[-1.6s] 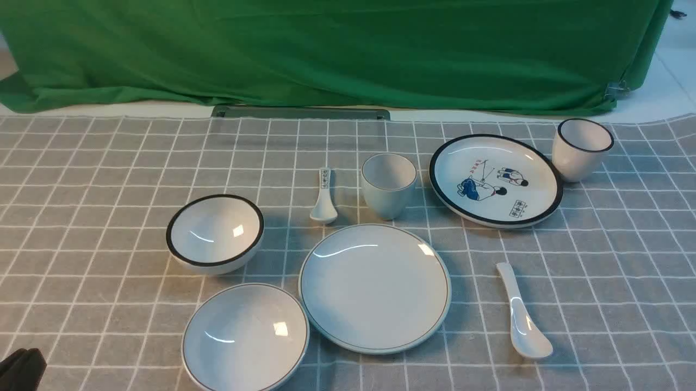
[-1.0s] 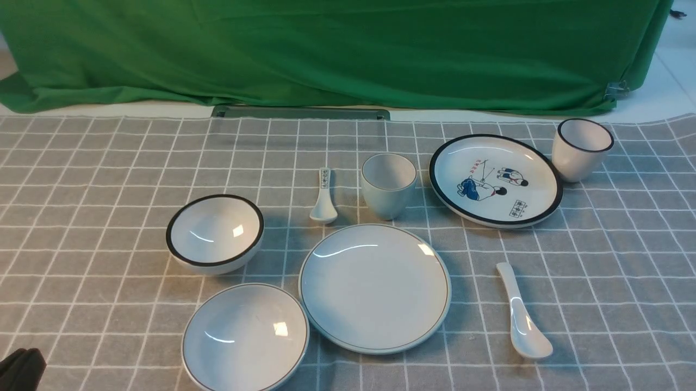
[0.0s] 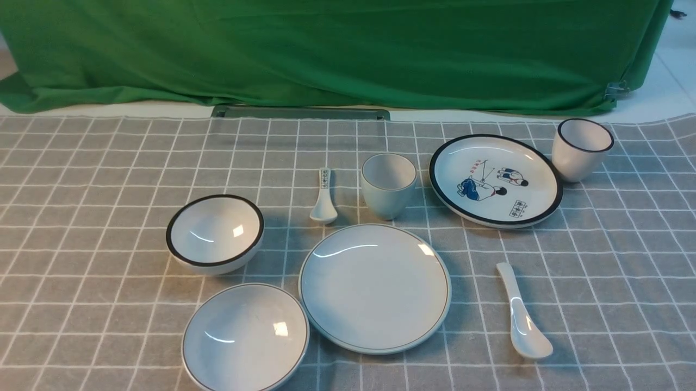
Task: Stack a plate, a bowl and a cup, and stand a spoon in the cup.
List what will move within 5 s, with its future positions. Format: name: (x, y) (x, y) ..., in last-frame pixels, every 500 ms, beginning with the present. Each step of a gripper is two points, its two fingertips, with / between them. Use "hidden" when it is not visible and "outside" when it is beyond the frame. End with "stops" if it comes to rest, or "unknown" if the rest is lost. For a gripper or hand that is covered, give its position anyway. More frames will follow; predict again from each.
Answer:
white bowl with thin rim: (246, 338) (246, 338) (246, 338) (246, 338) (319, 262) (372, 277) stops
white cup with thin rim: (388, 186) (388, 186) (388, 186) (388, 186) (388, 186) (388, 186) (388, 186) (388, 186) (389, 170) (391, 141) (381, 170)
robot's left gripper: outside (141, 294)/(142, 294) (180, 310)/(197, 313) (187, 334)/(200, 335) (254, 235)/(257, 236) (330, 236)/(331, 237) (332, 245)/(333, 245) (331, 172)/(362, 175) (355, 160)/(378, 164) (363, 170)/(365, 171) (327, 152)/(330, 152)
robot's right gripper: outside outside (674, 299)/(676, 298) (670, 276)/(673, 275) (670, 276)/(674, 275) (669, 279)/(675, 278) (667, 265)/(675, 264) (667, 265)/(676, 263) (666, 274)/(677, 272) stops

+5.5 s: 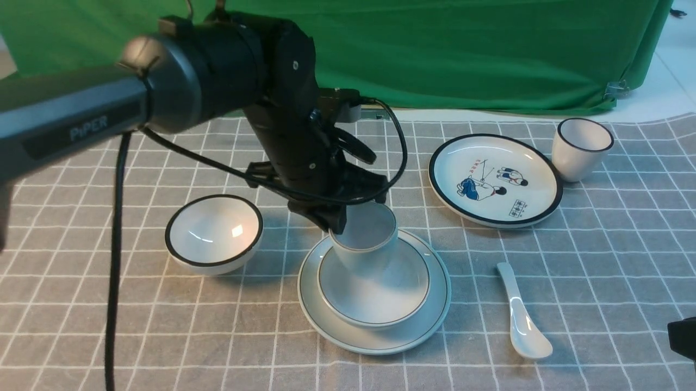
white cup with thin rim: (364, 239) (369, 258) (374, 264) stops
large plain white spoon: (523, 313) (523, 313) (523, 313) (530, 314) (536, 316) (477, 287) (419, 257) (372, 233) stops
robot's left gripper: (335, 225)/(337, 225) (339, 241)/(346, 242) (306, 182)/(321, 186) (156, 270)/(157, 270) (80, 330)/(81, 330) (63, 325)/(64, 325) (56, 314)/(57, 314) (56, 314)/(58, 314) outside outside outside
robot's right gripper: (664, 272)/(679, 269) (656, 273)/(673, 271) (557, 226)/(595, 223) (469, 250)/(506, 243) (474, 266)/(487, 262) (389, 78)/(404, 74) (336, 137)/(349, 132) (316, 170)/(348, 157) (526, 87)/(528, 86) outside outside

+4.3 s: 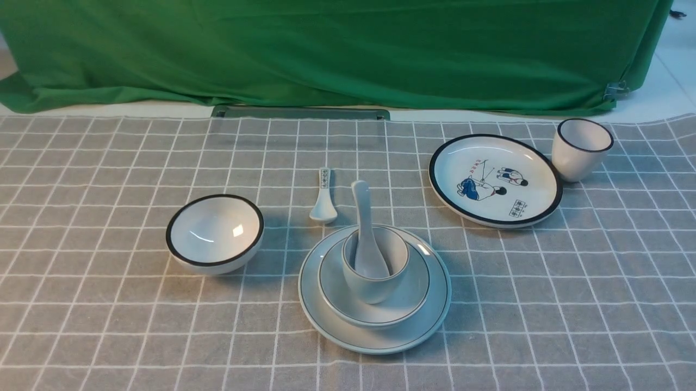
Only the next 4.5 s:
robot's left gripper: outside outside outside outside (34, 374)/(35, 374) (26, 364)/(28, 364) stops

